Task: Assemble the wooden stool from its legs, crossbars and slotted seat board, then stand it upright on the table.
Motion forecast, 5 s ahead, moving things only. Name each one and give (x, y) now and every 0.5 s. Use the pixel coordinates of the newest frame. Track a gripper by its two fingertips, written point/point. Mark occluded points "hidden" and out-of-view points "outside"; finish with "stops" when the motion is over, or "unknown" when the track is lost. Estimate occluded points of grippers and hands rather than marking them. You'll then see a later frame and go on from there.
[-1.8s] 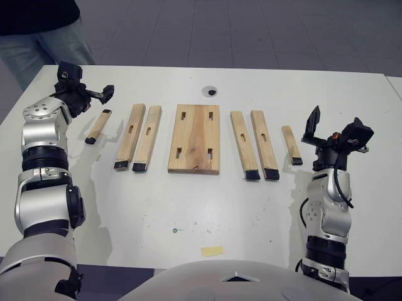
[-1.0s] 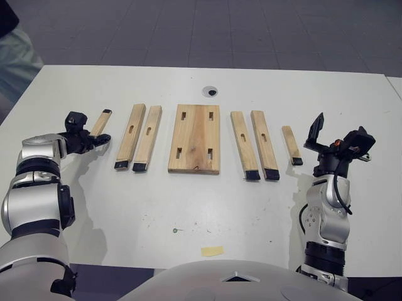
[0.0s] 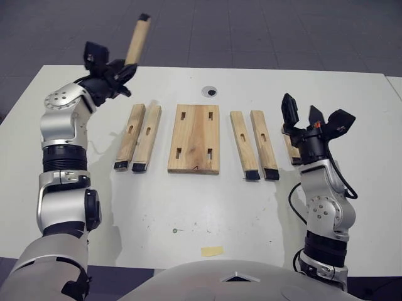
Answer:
short wooden crossbar: (136, 45) (237, 114) (234, 114) (233, 110) (253, 114) (267, 118) (256, 122) (264, 120) (264, 118) (261, 122) (261, 124)
slotted wooden leg: (245, 145) (245, 145) (245, 145) (245, 145) (245, 145) (245, 144) (246, 143) (249, 141) (253, 139) (252, 142) (252, 144)
left gripper: (122, 61)/(136, 65) (214, 121)/(222, 133) (214, 119)/(220, 131) (213, 116)/(220, 128) (174, 91)/(195, 100) (143, 72)/(175, 80) (144, 78)/(175, 87) (147, 77)/(178, 88) (149, 83)/(180, 94) (145, 85)/(177, 94) (140, 89)/(173, 96)
right gripper: (286, 93)/(312, 105) (261, 51)/(259, 78) (249, 82)/(256, 90) (249, 87)/(263, 87) (267, 93)/(279, 92) (277, 99)/(289, 97) (261, 102)/(271, 98) (273, 102)/(283, 98) (271, 98)/(280, 95) (266, 101)/(275, 97) (265, 103)/(275, 98)

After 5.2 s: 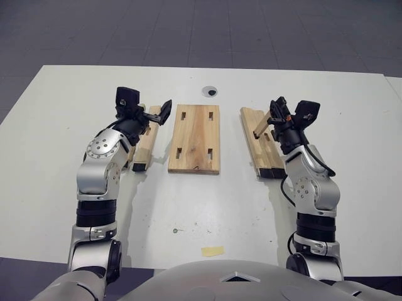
short wooden crossbar: (266, 122) (259, 125) (258, 124) (261, 114) (258, 126) (257, 127) (256, 125) (255, 124) stops
left gripper: (137, 95)/(171, 100) (136, 101)/(169, 105) (137, 102)/(170, 107) (139, 103)/(172, 108) (139, 104)/(172, 109) (139, 105)/(172, 110) (141, 104)/(174, 110) (142, 105)/(174, 111) (144, 104)/(176, 111) (147, 104)/(180, 111) (149, 101)/(181, 112)
right gripper: (272, 101)/(282, 97) (262, 106)/(271, 101) (259, 104)/(268, 100) (264, 92)/(274, 88) (259, 107)/(268, 103) (258, 109)/(268, 105) (255, 104)/(267, 100) (250, 96)/(270, 90) (242, 23)/(283, 18) (236, 73)/(267, 63) (253, 72)/(285, 69)

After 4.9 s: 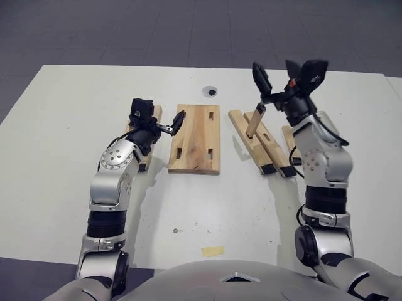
short wooden crossbar: (256, 121) (254, 121) (254, 121) (254, 121) (253, 121) (252, 122) (249, 115) (246, 82) (231, 82) (224, 85) (215, 60)
slotted wooden leg: (251, 142) (251, 142) (251, 142) (251, 142) (250, 142) (248, 143) (244, 135) (231, 93) (212, 91) (204, 95) (191, 75)
left gripper: (152, 100)/(184, 111) (136, 104)/(168, 114) (136, 104)/(167, 114) (136, 103)/(167, 115) (138, 104)/(170, 114) (142, 105)/(173, 115) (150, 99)/(178, 105) (179, 63)/(196, 50) (187, 53)/(202, 39) (185, 52)/(195, 43) (164, 31)/(172, 21)
right gripper: (254, 63)/(286, 60) (249, 109)/(281, 102) (247, 134)/(278, 129) (245, 158)/(275, 156) (238, 163)/(268, 156) (243, 161)/(265, 155) (245, 154)/(263, 148) (237, 126)/(255, 118) (222, 127)/(240, 117) (216, 131)/(233, 119) (219, 134)/(238, 122)

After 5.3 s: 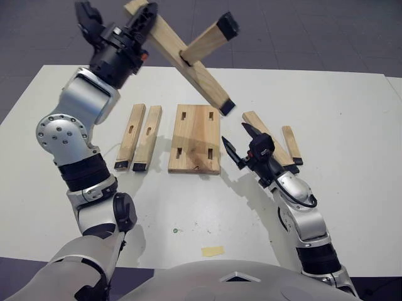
short wooden crossbar: (209, 40) (193, 66) (178, 92) (162, 117) (183, 129) (199, 138) (199, 138) (199, 138) (198, 138) (198, 139) (217, 146)
slotted wooden leg: (182, 59) (166, 76) (150, 93) (134, 110) (153, 116) (168, 121) (166, 120) (166, 120) (165, 121) (165, 121) (181, 134)
slotted wooden leg: (130, 137) (130, 137) (130, 137) (130, 137) (131, 136) (131, 136) (130, 137) (130, 137) (132, 138) (151, 81) (201, 57)
slotted wooden seat board: (195, 139) (194, 139) (192, 140) (191, 141) (202, 142) (211, 144) (210, 144) (210, 144) (210, 144) (210, 144) (216, 147)
left gripper: (150, 16)/(156, 4) (139, 38)/(145, 28) (128, 60)/(134, 51) (117, 82)/(122, 75) (138, 46)/(153, 44) (156, 16)/(177, 19) outside (112, 134)/(139, 142) (118, 143)/(136, 151) (134, 101)/(150, 109) (175, 84)/(191, 95)
right gripper: (222, 136)/(242, 123) (222, 142)/(245, 128) (223, 148)/(248, 133) (224, 154)/(251, 139) (223, 153)/(251, 136) (223, 151)/(250, 135) (223, 152)/(251, 136) (224, 152)/(252, 137) (223, 153)/(252, 138) (251, 119)/(284, 111) (275, 59)/(291, 78)

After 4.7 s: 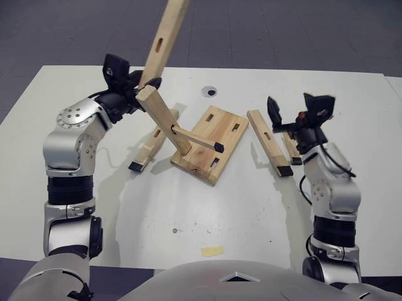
short wooden crossbar: (198, 139) (230, 151) (234, 152) (234, 152) (234, 152) (234, 152) (237, 152) (241, 152) (240, 128) (240, 114) (239, 112)
slotted wooden leg: (165, 121) (191, 143) (194, 147) (194, 147) (194, 147) (194, 147) (198, 148) (203, 149) (209, 132) (213, 121) (213, 120)
slotted wooden leg: (163, 42) (226, 68) (235, 76) (232, 83) (273, 84) (313, 84) (310, 93) (306, 102) (286, 95) (272, 93) (269, 92)
slotted wooden seat board: (210, 144) (220, 149) (222, 150) (222, 150) (222, 150) (222, 150) (224, 151) (225, 152) (220, 136) (218, 126) (217, 125)
left gripper: (143, 71)/(161, 79) (196, 92)/(212, 105) (203, 95)/(217, 111) (199, 93)/(210, 112) (185, 78)/(193, 110) (171, 62)/(175, 108) (190, 94)/(195, 128) (210, 126)/(214, 147) (210, 107)/(222, 126) (211, 95)/(227, 113) (211, 95)/(228, 113)
right gripper: (269, 97)/(305, 93) (279, 34)/(283, 68) (264, 36)/(266, 63) (254, 45)/(260, 56) (301, 48)/(307, 58) (349, 51)/(353, 60) (339, 59)/(345, 66) (329, 68)/(336, 73) (295, 65)/(310, 69) (270, 67)/(289, 69) (264, 67)/(283, 69)

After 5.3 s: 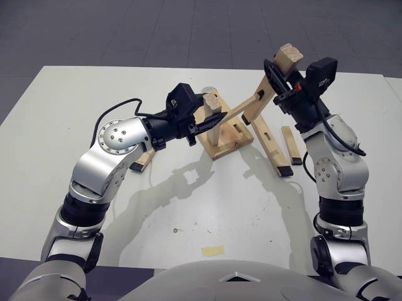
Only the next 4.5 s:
short wooden crossbar: (239, 109) (237, 111) (235, 113) (233, 115) (230, 115) (229, 113) (229, 111) (229, 111) (229, 111) (224, 111)
slotted wooden leg: (213, 120) (212, 121) (210, 121) (209, 122) (204, 118) (200, 113) (199, 111) (199, 111) (199, 110) (193, 105)
slotted wooden leg: (271, 86) (267, 90) (263, 95) (259, 99) (259, 102) (259, 100) (259, 99) (259, 99) (259, 98) (256, 101)
left gripper: (210, 95)/(227, 113) (209, 96)/(225, 114) (208, 96)/(223, 115) (207, 97)/(221, 115) (198, 100)/(214, 121) (187, 75)/(210, 104) (182, 48)/(213, 75) (181, 32)/(217, 48) (140, 38)/(182, 44) (148, 84)/(182, 88)
right gripper: (265, 60)/(286, 62) (262, 67)/(281, 67) (259, 75)/(276, 72) (256, 82)/(271, 77) (251, 96)/(269, 92) (266, 56)/(292, 57) (285, 22)/(313, 31) (296, 18)/(320, 35) (318, 54)/(351, 71) (267, 106)/(298, 106)

